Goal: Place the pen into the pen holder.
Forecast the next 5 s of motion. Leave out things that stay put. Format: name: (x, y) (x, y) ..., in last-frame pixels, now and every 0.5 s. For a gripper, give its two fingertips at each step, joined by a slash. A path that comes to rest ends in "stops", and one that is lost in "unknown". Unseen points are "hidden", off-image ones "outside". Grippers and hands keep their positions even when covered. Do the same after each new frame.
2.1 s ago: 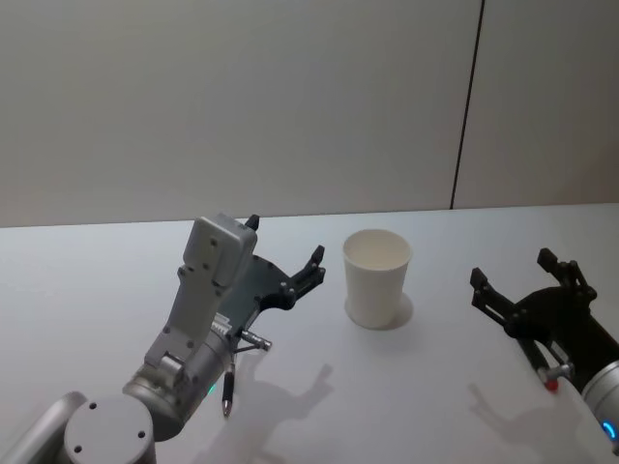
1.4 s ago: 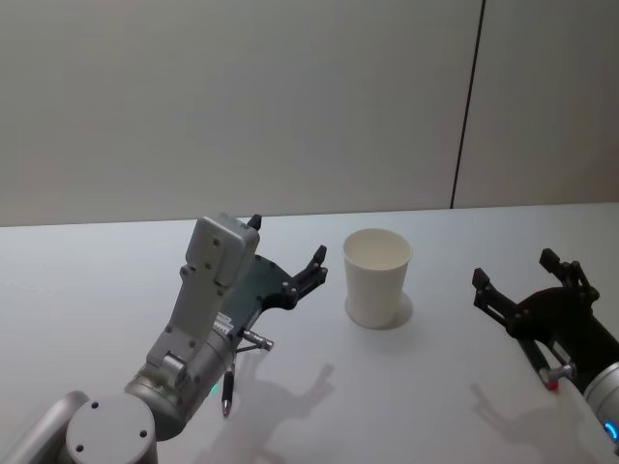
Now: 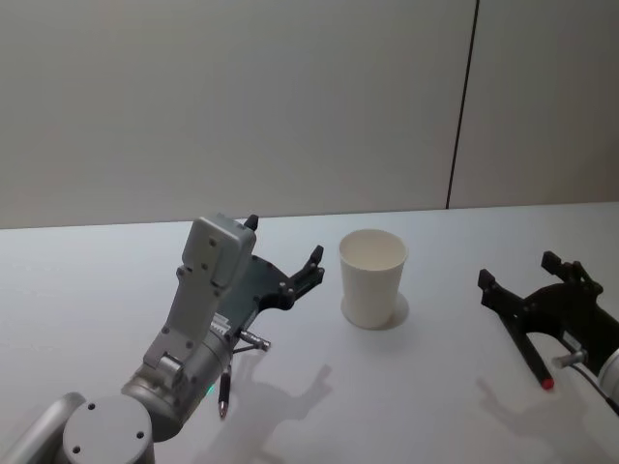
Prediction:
right gripper: (484, 273)/(547, 255) (488, 277)/(549, 262) (493, 286)/(552, 272) (497, 296)/(556, 283) (501, 306)/(559, 293) (498, 316)/(551, 305) (494, 325)/(543, 318) (493, 321)/(540, 314) (493, 315)/(538, 308) (489, 313)/(533, 307) (484, 312)/(527, 307)

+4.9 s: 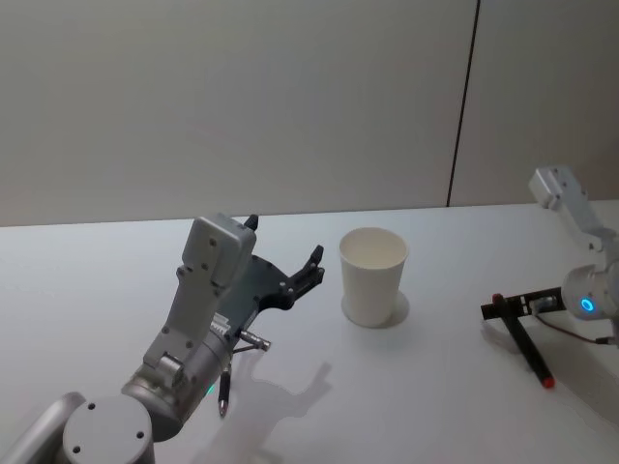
black marker with red ends: (524, 341) (524, 341) (524, 341) (525, 325) (525, 308) (522, 285) (515, 252) (503, 220) (473, 191) (442, 168) (410, 164)
right gripper: (484, 312)/(527, 306) (487, 312)/(525, 307) (500, 319)/(512, 312) (499, 302)/(512, 294) (499, 284)/(512, 277) (496, 260)/(510, 252) (490, 225)/(505, 217) (480, 192)/(496, 183) (453, 165)/(470, 154) (425, 143)/(443, 131) (395, 140)/(412, 129)

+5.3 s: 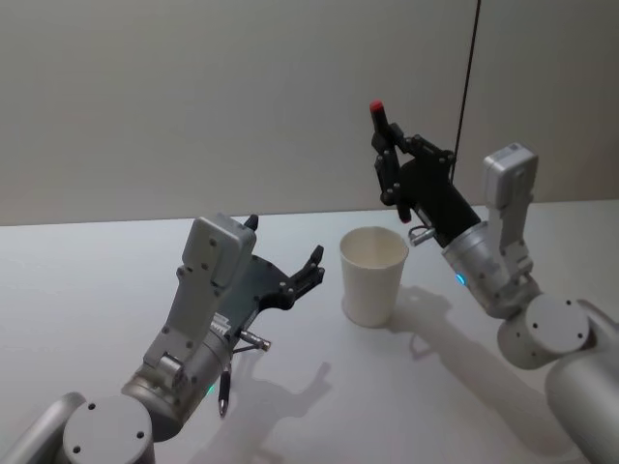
black marker with red ends: (391, 162) (371, 177) (364, 244) (363, 262) (362, 266) stops
left gripper: (254, 218)/(320, 248) (254, 218)/(320, 248) (254, 218)/(320, 248) (255, 218)/(321, 248) (257, 218)/(323, 248) (257, 218)/(323, 248) (256, 218)/(321, 248) (254, 218)/(320, 248) (254, 218)/(320, 249) (248, 223)/(314, 253) (229, 239)/(296, 265)
right gripper: (376, 138)/(394, 128) (358, 151)/(376, 140) (343, 161)/(379, 143) (357, 170)/(403, 149) (378, 179)/(431, 157) (420, 195)/(479, 173) (467, 224)/(528, 203) (498, 257)/(561, 236) (514, 277)/(578, 257) (520, 285)/(584, 265) (521, 287)/(585, 267)

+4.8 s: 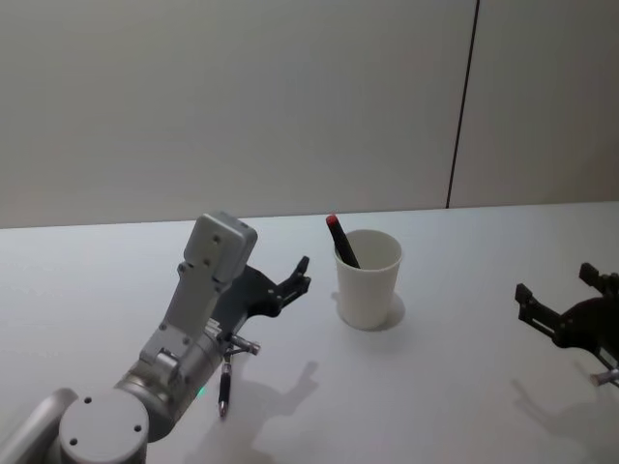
left gripper: (239, 231)/(306, 259) (215, 251)/(280, 275) (207, 272)/(271, 293) (200, 297)/(262, 315) (195, 322)/(257, 338) (193, 335)/(254, 349) (193, 345)/(256, 358) (198, 354)/(259, 367) (198, 357)/(259, 370) (200, 361)/(251, 370) (210, 368)/(237, 372)

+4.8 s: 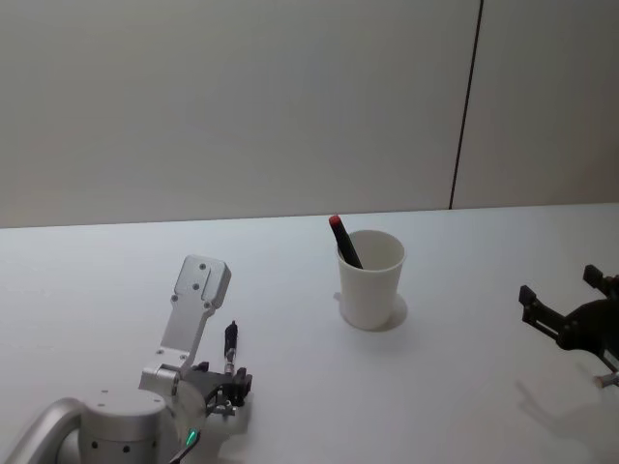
black and silver pen: (229, 367) (226, 367) (223, 368) (219, 343) (215, 304) (227, 258) (250, 211) (300, 199) (358, 196) (400, 225) (432, 258)
left gripper: (205, 364)/(243, 370) (217, 373)/(229, 375) (213, 374)/(226, 377) (209, 348)/(222, 351) (205, 310)/(217, 313) (214, 267)/(227, 271) (233, 222)/(246, 227) (280, 210)/(291, 218) (333, 207)/(343, 217) (375, 234)/(386, 246) (407, 263)/(418, 274)

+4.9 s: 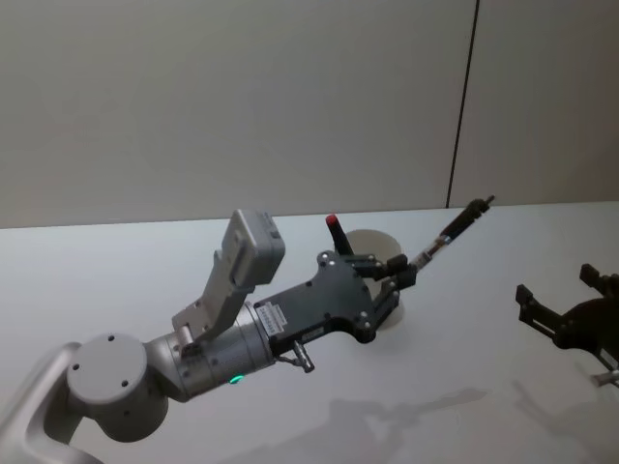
black and silver pen: (429, 253) (443, 275) (446, 278) (448, 281) stops
left gripper: (404, 259)/(415, 271) (419, 277)/(429, 289) (422, 280)/(432, 292) (425, 283)/(435, 295) stops
right gripper: (521, 288)/(585, 268) (521, 288)/(585, 268) (523, 291)/(586, 273) (525, 294)/(587, 277) (528, 299)/(587, 284) (528, 307)/(578, 296) (508, 296)/(552, 291) (487, 279)/(527, 279) (473, 260)/(512, 264) (467, 248)/(501, 253) (466, 246)/(494, 247)

